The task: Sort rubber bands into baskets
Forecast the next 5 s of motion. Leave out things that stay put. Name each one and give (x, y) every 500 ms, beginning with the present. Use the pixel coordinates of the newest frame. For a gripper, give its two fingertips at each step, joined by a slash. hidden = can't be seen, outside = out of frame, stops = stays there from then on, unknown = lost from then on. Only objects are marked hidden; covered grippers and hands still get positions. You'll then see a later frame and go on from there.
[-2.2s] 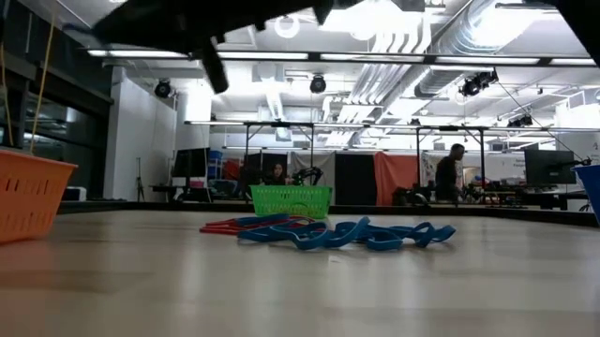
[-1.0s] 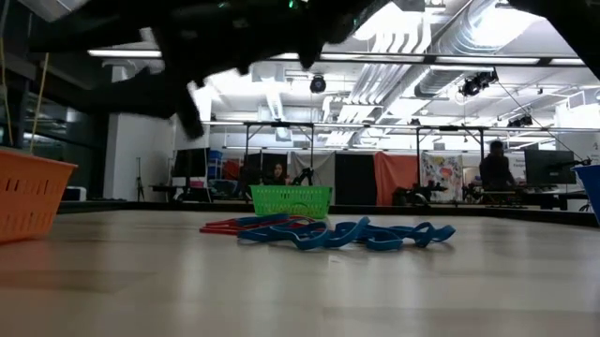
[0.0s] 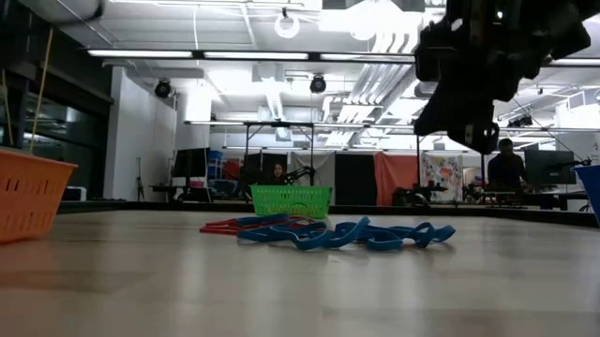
blue rubber band: (262, 221) (262, 221) (262, 221) (262, 221) (262, 221) (262, 221) (262, 221) (262, 221) (275, 211) (291, 197) (307, 184)
robot's right gripper: (415, 135)/(415, 135) (397, 114)/(397, 114) (396, 114)/(396, 114) (395, 115)/(395, 115) (379, 95)/(380, 100) (271, 152)/(282, 157) (263, 209)/(280, 209) (267, 218)/(282, 217) (271, 227)/(278, 227) (264, 179)/(264, 179) (319, 164)/(319, 164)

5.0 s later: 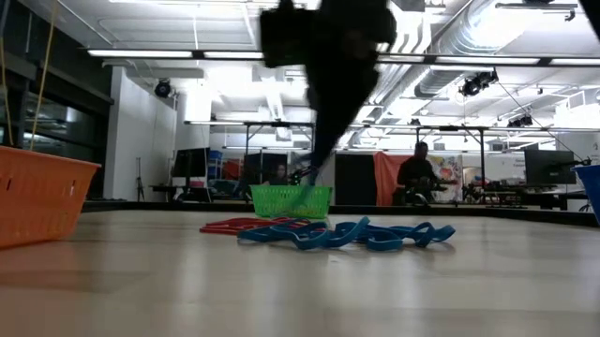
blue rubber band: (307, 184) (133, 97) (27, 62) (24, 103) hidden hidden hidden hidden hidden hidden hidden
red rubber band: (257, 223) (257, 223) (257, 223) (257, 223) (257, 223) (257, 223) (257, 223) (257, 223) (257, 223) (279, 164) hidden
robot's right gripper: (319, 164)/(319, 164) (185, 44)/(186, 44) outside outside (217, 154)/(224, 170) (312, 167)/(331, 178) (304, 212)/(318, 215) (306, 227)/(318, 226) (329, 245)/(330, 244) (297, 140)/(297, 140) (196, 1)/(196, 1)

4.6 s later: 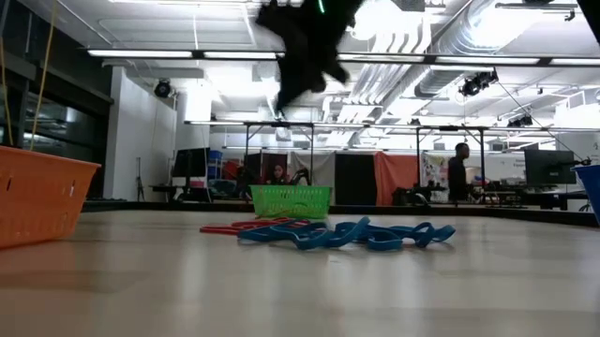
blue rubber band: (409, 233) (409, 233) (409, 233) (409, 233) (409, 233) (409, 233) (409, 233) (409, 233) (409, 233) (410, 233) (386, 134)
robot's right gripper: (277, 112)/(277, 112) outside outside outside outside outside outside outside/(459, 57) (469, 220)/(436, 211) (458, 251)/(436, 242) (470, 156)/(470, 156)

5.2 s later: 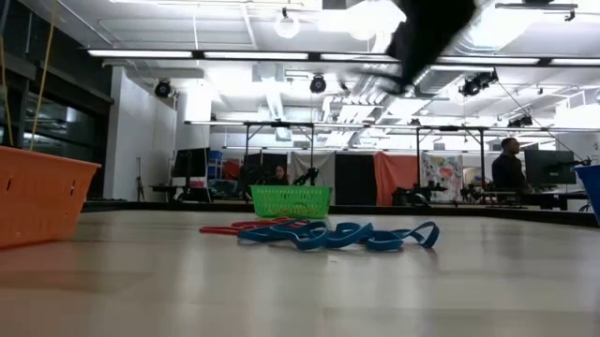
blue rubber band: (373, 84) (162, 65) hidden hidden hidden hidden hidden hidden hidden hidden hidden
red rubber band: (268, 225) (268, 225) (268, 225) (268, 225) (268, 225) (268, 225) (272, 222) (292, 207) (329, 178) (437, 97) (502, 49)
robot's right gripper: (400, 94)/(400, 94) (175, 79)/(175, 79) outside outside (140, 78)/(163, 108) (237, 195)/(266, 204) (241, 226)/(269, 227) (280, 225)/(281, 225) (308, 142)/(308, 142) (382, 43)/(382, 43) outside

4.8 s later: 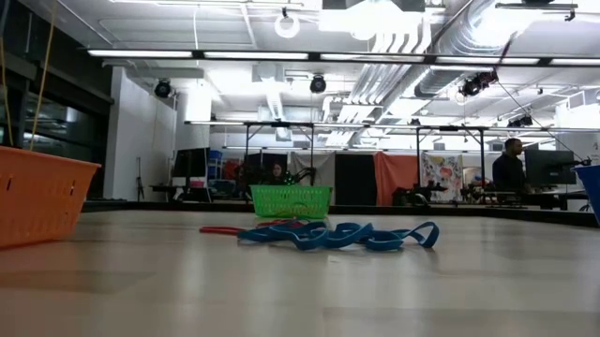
robot's left gripper: outside outside outside outside outside outside outside (234, 15)/(235, 10) (245, 168)/(236, 165) (237, 227)/(221, 232) (210, 233)/(210, 233)
robot's right gripper: outside outside outside outside outside outside (356, 69)/(370, 102) (367, 27)/(378, 65) outside/(443, 13) outside/(457, 11) outside/(460, 17)

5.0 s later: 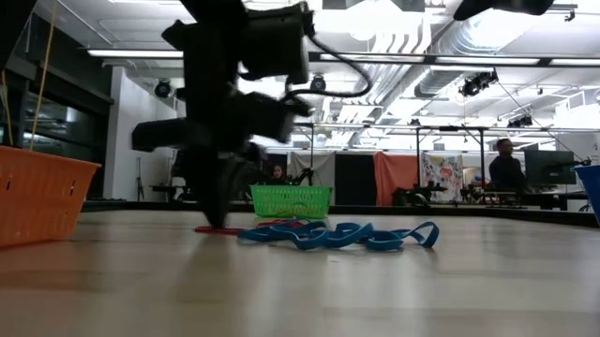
red rubber band: (233, 230) (233, 161) (282, 58) hidden (494, 49) (529, 37) (555, 28) hidden hidden hidden hidden
robot's left gripper: (210, 233)/(210, 233) (221, 116)/(221, 116) (282, 27)/(282, 27) outside outside outside outside outside outside (384, 60)/(393, 43) (224, 79)/(229, 54)
robot's right gripper: outside/(460, 17) outside/(455, 23) outside outside outside outside/(516, 34) outside outside outside (597, 66)/outside (377, 81)/(396, 117)

